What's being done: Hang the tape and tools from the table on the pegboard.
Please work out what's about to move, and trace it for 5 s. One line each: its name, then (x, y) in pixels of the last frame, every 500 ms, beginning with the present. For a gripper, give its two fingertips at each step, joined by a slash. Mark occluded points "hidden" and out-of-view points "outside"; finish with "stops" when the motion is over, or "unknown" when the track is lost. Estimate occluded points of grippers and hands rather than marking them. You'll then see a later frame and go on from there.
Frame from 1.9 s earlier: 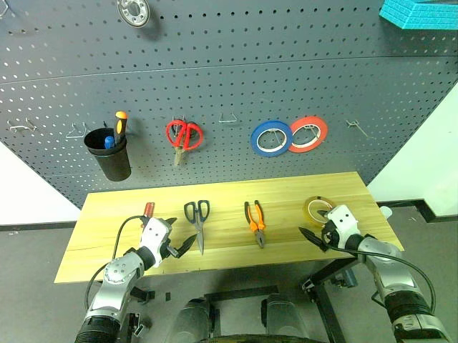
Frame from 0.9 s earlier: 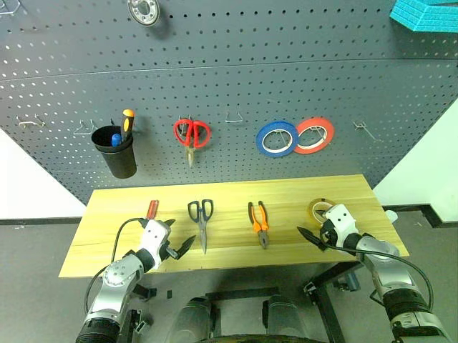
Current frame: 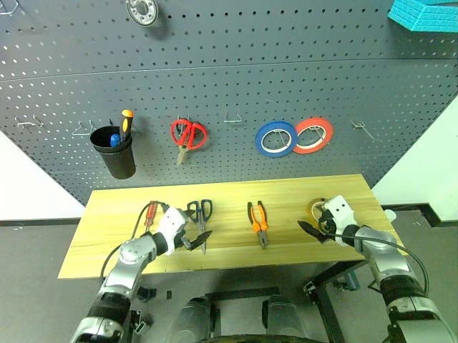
yellow tape roll: (324, 214) (321, 212) (319, 210) (317, 209) (316, 208) (331, 198) (370, 152) (369, 132) (348, 133) (337, 131) (334, 129)
orange-handled pliers: (258, 223) (256, 222) (255, 221) (253, 220) (252, 219) (255, 220) (253, 218) (251, 218) (249, 218) stops
blue-handled scissors: (201, 221) (199, 222) (197, 221) (196, 221) (195, 220) (198, 220) (196, 219) (193, 220) (191, 220) (190, 220) (187, 221)
red-handled screwdriver: (148, 225) (146, 227) (144, 226) (141, 226) (140, 226) (144, 224) (141, 225) (138, 227) (136, 228) (135, 229) (132, 230)
left gripper: (195, 210)/(213, 230) (224, 209)/(235, 234) (223, 215)/(235, 241) (222, 222)/(234, 248) (221, 226)/(233, 253) (218, 212)/(233, 237) (233, 182)/(249, 209) (240, 174)/(256, 202) (237, 178)/(253, 205) (204, 194)/(218, 216) (180, 212)/(192, 235)
right gripper: (297, 221)/(316, 207) (303, 221)/(316, 204) (302, 223)/(313, 206) (301, 225)/(309, 207) (302, 225)/(307, 209) (318, 211)/(323, 204) (352, 173)/(359, 167) (345, 159)/(354, 148) (319, 169)/(333, 150) (269, 211)/(284, 197) (240, 219)/(254, 208)

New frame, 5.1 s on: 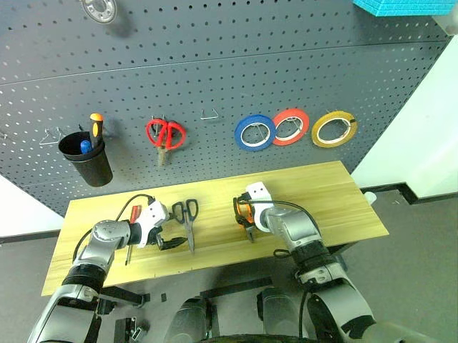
yellow tape roll: (334, 129) (339, 124) (340, 123) (337, 123) (341, 124) (341, 124) (344, 124) (348, 121) (348, 122) (357, 127) (359, 127)
orange-handled pliers: (245, 218) (243, 217) (244, 216) (221, 156) (199, 93) (208, 64) (204, 67) (208, 88) (212, 94) (225, 93) (227, 92)
blue-handled scissors: (187, 221) (185, 219) (184, 219) (185, 217) (188, 217) (188, 217) (188, 216) (188, 214) (189, 214) (194, 212) (195, 211)
red-handled screwdriver: (132, 230) (130, 229) (129, 229) (129, 229) (131, 229) hidden hidden hidden hidden (139, 217) (139, 217)
left gripper: (176, 215)/(188, 239) (178, 220)/(188, 244) (179, 216)/(190, 239) (163, 184)/(183, 202) (156, 159)/(183, 175) (157, 158)/(185, 174) (160, 159)/(189, 177) (162, 166)/(190, 184) (155, 177)/(184, 189) (171, 214)/(195, 218) (183, 214)/(205, 217)
right gripper: (235, 218)/(249, 207) (233, 218)/(248, 211) (237, 217)/(248, 212) (222, 170)/(233, 161) (200, 114)/(217, 99) (200, 80)/(221, 64) (194, 79)/(218, 63) (184, 84)/(216, 62) (203, 130)/(224, 92) (239, 209)/(250, 174) (256, 243)/(262, 211)

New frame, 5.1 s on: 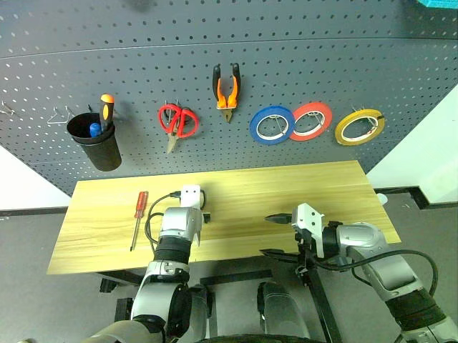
blue-handled scissors: (195, 211) (192, 209) (184, 203) (181, 198) (180, 198) (180, 198) (176, 202) (171, 208) (165, 217) (160, 188) (155, 160)
left gripper: (185, 214)/(207, 217) (187, 215)/(198, 217) (175, 211)/(184, 213) (163, 205)/(177, 207) (167, 200)/(187, 203) (169, 201)/(188, 203) (169, 207)/(183, 208) (166, 215)/(175, 216) (162, 224)/(167, 225) (160, 199)/(166, 200) (159, 173)/(164, 175)
right gripper: (259, 250)/(264, 218) (260, 247)/(266, 216) (250, 221)/(257, 188) (241, 201)/(249, 165) (242, 206)/(249, 171) (244, 208)/(253, 174) (245, 209)/(254, 176) (245, 210)/(254, 177) (243, 211)/(252, 177) (245, 202)/(253, 168) (247, 193)/(253, 159)

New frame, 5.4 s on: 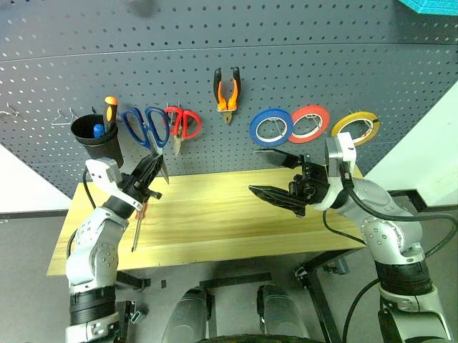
yellow tape roll: (355, 129) (353, 128) (350, 128) (348, 127) (346, 127) (346, 128) (342, 126) (347, 127) stops
orange-handled pliers: (227, 95) (224, 96) (222, 96) (218, 96) (219, 96) (219, 96) (214, 96) (219, 96) stops
blue-handled scissors: (150, 138) (157, 135) (163, 136) (161, 138) (160, 137) (162, 138) (158, 137) (166, 136) (164, 137) (160, 137) (160, 137)
red-handled screwdriver: (140, 218) (138, 219) (136, 220) (133, 221) (131, 220) (133, 223) (131, 232) (146, 214) (100, 93) (60, 52) (84, 105)
left gripper: (157, 153)/(163, 155) (158, 167)/(167, 168) (156, 189)/(169, 189) (137, 201)/(158, 202) (127, 210)/(148, 211) (126, 216)/(140, 217) (131, 223)/(138, 225) (147, 206)/(152, 210) (98, 88)/(107, 91) (55, 49)/(67, 50) (38, 54)/(70, 59)
right gripper: (248, 186)/(254, 152) (245, 195)/(252, 159) (242, 203)/(249, 167) (242, 216)/(248, 179) (250, 237)/(254, 198) (250, 234)/(254, 196) (250, 219)/(256, 180) (250, 176)/(254, 137) (250, 168)/(256, 129) (250, 172)/(257, 134) (251, 174)/(258, 137)

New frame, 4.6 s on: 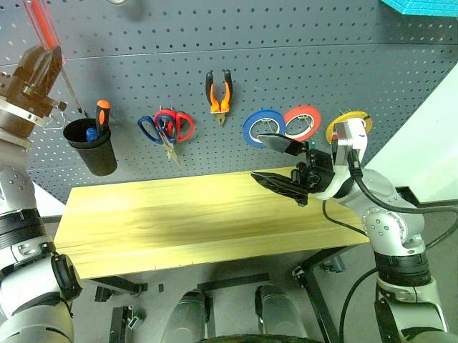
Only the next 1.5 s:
red-handled screwdriver: (53, 49) (92, 119) (95, 123) (99, 126)
left gripper: (47, 46)/(60, 47) (36, 56)/(73, 62) (93, 137)/(122, 147) (149, 209)/(172, 224)
right gripper: (250, 173)/(257, 136) (251, 174)/(258, 138) (271, 203)/(281, 173) (291, 232)/(303, 208)

